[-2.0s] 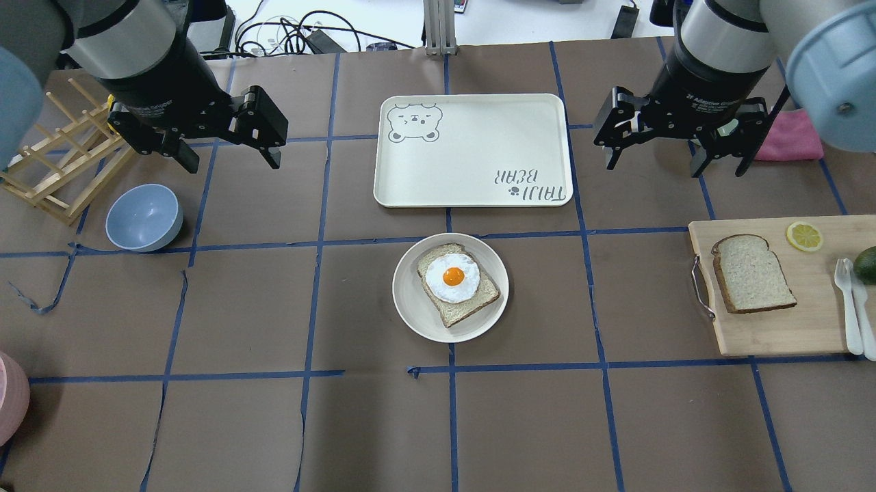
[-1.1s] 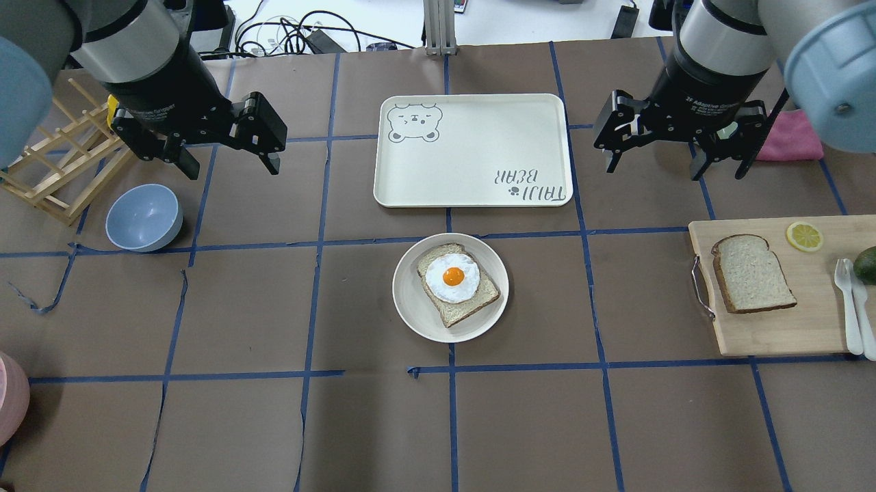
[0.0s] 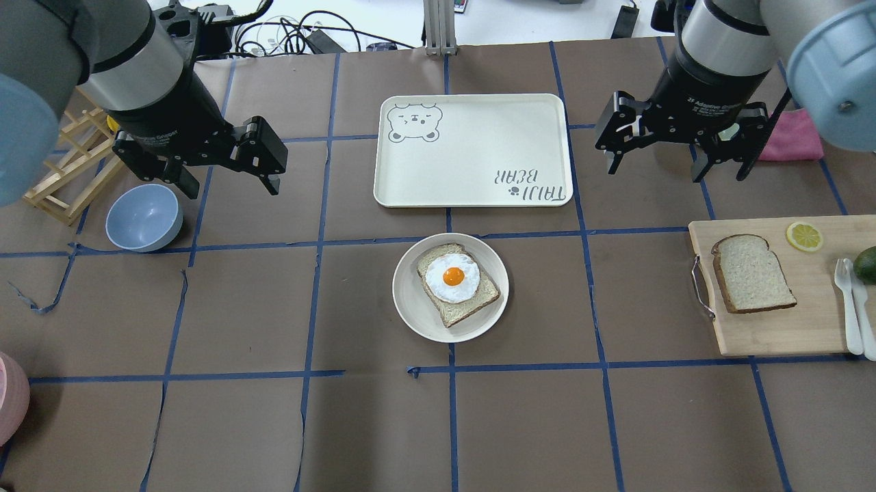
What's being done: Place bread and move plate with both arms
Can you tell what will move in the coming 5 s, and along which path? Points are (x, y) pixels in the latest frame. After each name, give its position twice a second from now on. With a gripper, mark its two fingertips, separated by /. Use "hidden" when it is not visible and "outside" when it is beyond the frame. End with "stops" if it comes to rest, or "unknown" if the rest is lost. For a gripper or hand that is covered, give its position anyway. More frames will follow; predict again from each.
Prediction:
robot's left gripper: (200, 193)/(274, 189) (196, 191)/(270, 186) (193, 188)/(268, 184) (193, 189)/(268, 184) (196, 193)/(269, 189) (191, 194)/(264, 188) (186, 188)/(260, 183) (173, 186)/(248, 178) (141, 182)/(214, 169) (122, 162)/(196, 147) (61, 169)/(150, 154)
robot's right gripper: (613, 168)/(690, 176) (615, 171)/(692, 178) (614, 186)/(689, 194) (631, 195)/(700, 198) (678, 199)/(729, 202) (691, 214)/(736, 216) (697, 230)/(738, 231) (705, 245)/(743, 246) (709, 252)/(744, 253) (710, 257)/(743, 257) (714, 259)/(741, 259)

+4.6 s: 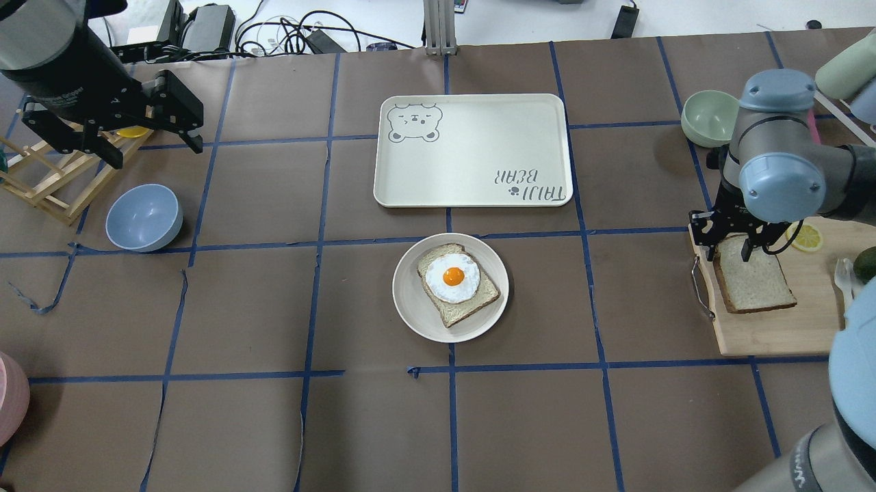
robot's left gripper: (113, 158)/(189, 143) (57, 180)/(148, 166) (63, 205)/(155, 193) (73, 208)/(163, 198) (73, 194)/(161, 183) (80, 180)/(165, 169) (81, 172)/(165, 161) (90, 175)/(173, 164) (98, 172)/(179, 161) (141, 163)/(216, 146) (174, 124)/(249, 114)
robot's right gripper: (710, 257)/(743, 258) (718, 260)/(737, 260) (726, 262)/(734, 262) (738, 259)/(738, 259) (733, 262)/(739, 262) (724, 265)/(740, 265) (722, 267)/(737, 267) (721, 269)/(735, 269) (727, 269)/(729, 269) (738, 263)/(739, 263) (751, 246)/(753, 246)

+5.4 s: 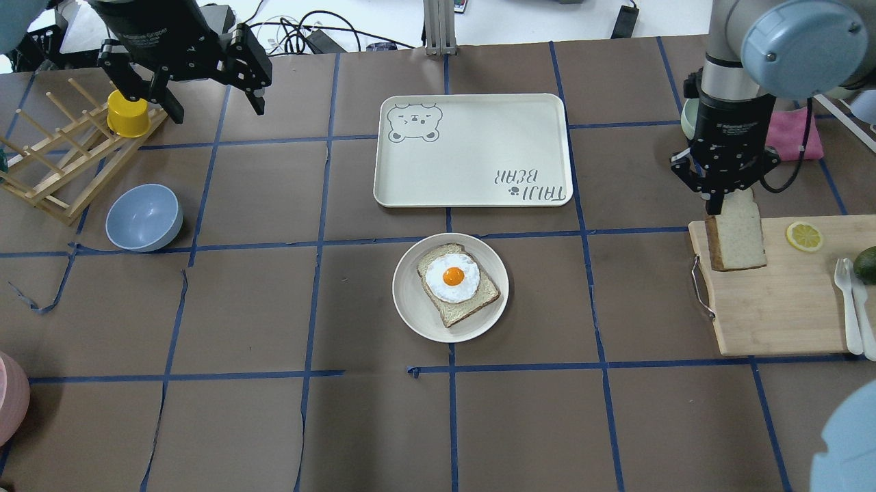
plain bread slice: (735, 230) (602, 252) (537, 259) (482, 263) (463, 268) stops
robot's left gripper: (184, 117)/(258, 109) (187, 131)/(261, 123) (186, 131)/(260, 123) (182, 134)/(257, 126) (181, 136)/(255, 127) (178, 137)/(253, 128) (179, 136)/(254, 128) (179, 139)/(254, 131) (175, 152)/(250, 147) (219, 203)/(285, 196) (280, 245)/(338, 235)
robot's right gripper: (716, 213)/(718, 213) (581, 229)/(583, 229) (478, 253)/(479, 254) (447, 247)/(448, 248) (443, 250)/(444, 251) (435, 254)/(438, 255) (417, 239)/(450, 249) (447, 188)/(503, 200) (536, 172)/(598, 166) (574, 169)/(641, 158) (580, 164)/(649, 154)

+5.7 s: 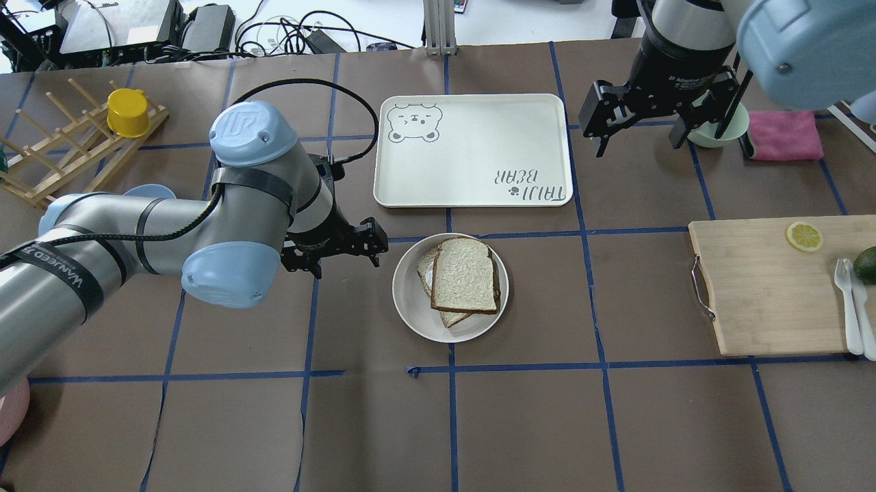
plain bread slice: (464, 275) (464, 275) (464, 275) (457, 276) (455, 275) (460, 257) (458, 206) (460, 172) (462, 137) stops
round white plate: (450, 287) (450, 287) (450, 287) (447, 288) (447, 287) (449, 267) (445, 218) (448, 183) (451, 147) (457, 148) (458, 150)
bread slice with fried egg: (457, 284) (457, 284) (457, 284) (453, 286) (452, 284) (453, 266) (449, 217) (452, 181) (455, 146) (460, 146) (462, 149)
robot's left gripper: (321, 273)/(373, 262) (350, 287)/(399, 278) (365, 299)/(410, 292) (377, 302)/(407, 297) (390, 295)/(397, 294) (396, 270)/(398, 269) (390, 223)/(392, 222) (392, 162)/(394, 161) (400, 150)/(402, 149) (406, 155)/(408, 154) (407, 158)/(414, 156)
robot's right gripper: (599, 151)/(670, 144) (604, 145)/(677, 138) (605, 145)/(678, 138) (606, 145)/(678, 138) (606, 144)/(679, 137) (607, 143)/(680, 136) (613, 141)/(687, 135) (617, 140)/(690, 134) (619, 133)/(692, 127) stops

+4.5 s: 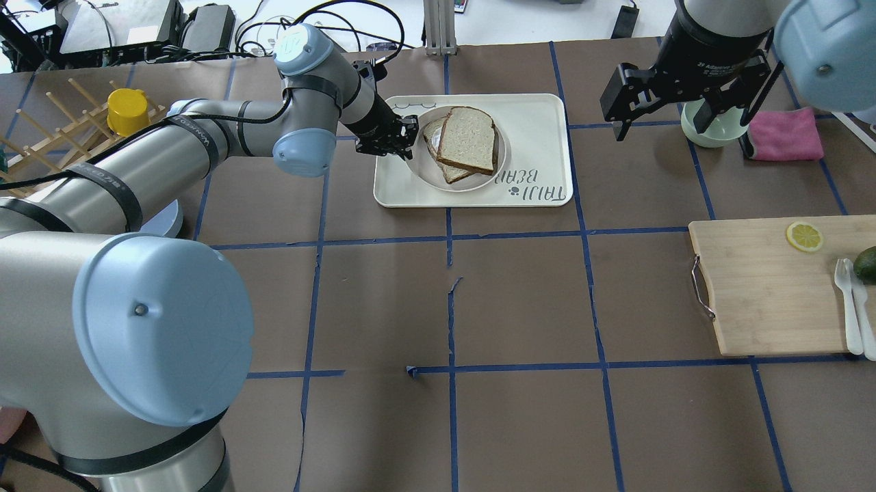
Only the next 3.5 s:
robot's left gripper: (406, 155)/(408, 154) (407, 158)/(414, 156) (385, 150)/(420, 138) (332, 152)/(387, 137) (284, 177)/(350, 165) (241, 196)/(310, 197) (215, 178)/(285, 174) (212, 170)/(282, 165)
robot's right gripper: (620, 135)/(693, 128) (620, 133)/(693, 127) (620, 133)/(693, 127) (618, 139)/(692, 133) (619, 156)/(696, 151) stops

